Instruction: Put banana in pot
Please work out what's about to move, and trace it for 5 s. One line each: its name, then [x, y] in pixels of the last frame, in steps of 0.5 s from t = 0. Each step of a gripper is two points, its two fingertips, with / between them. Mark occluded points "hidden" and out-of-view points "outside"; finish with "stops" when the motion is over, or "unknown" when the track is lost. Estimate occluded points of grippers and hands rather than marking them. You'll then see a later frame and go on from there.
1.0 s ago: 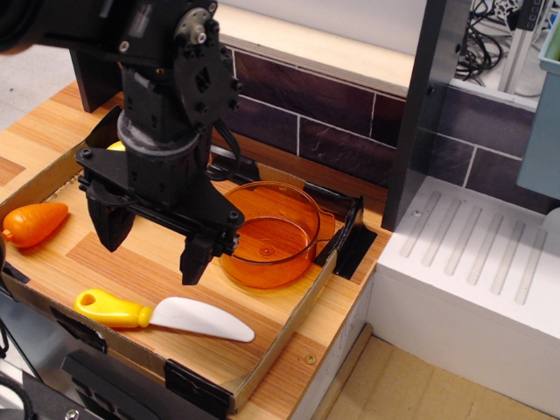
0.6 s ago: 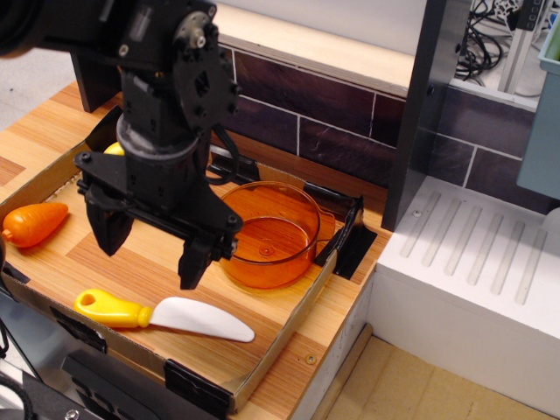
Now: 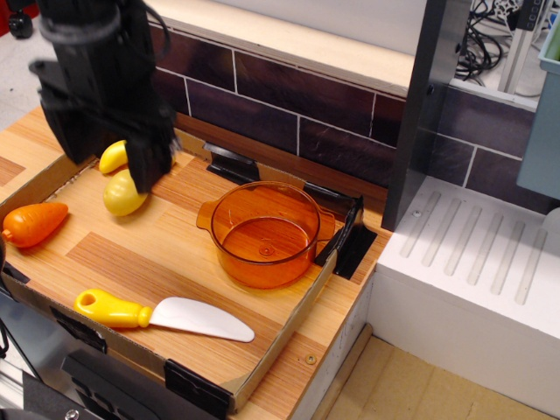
yellow toy banana: [135, 153] [135, 153] [135, 153] [135, 153] [135, 153] [134, 154] [126, 137] [132, 111] [155, 98] [198, 146] [232, 196]
black robot gripper: [77, 163]/[144, 192] [84, 122]/[139, 152] [101, 123]/[149, 149] [104, 148]/[148, 173] [106, 153]/[145, 176] [109, 156]/[139, 173] [105, 143]/[127, 157] [111, 119]/[132, 134] [130, 104]/[153, 120] [167, 136]/[201, 158] [193, 160]/[240, 191]

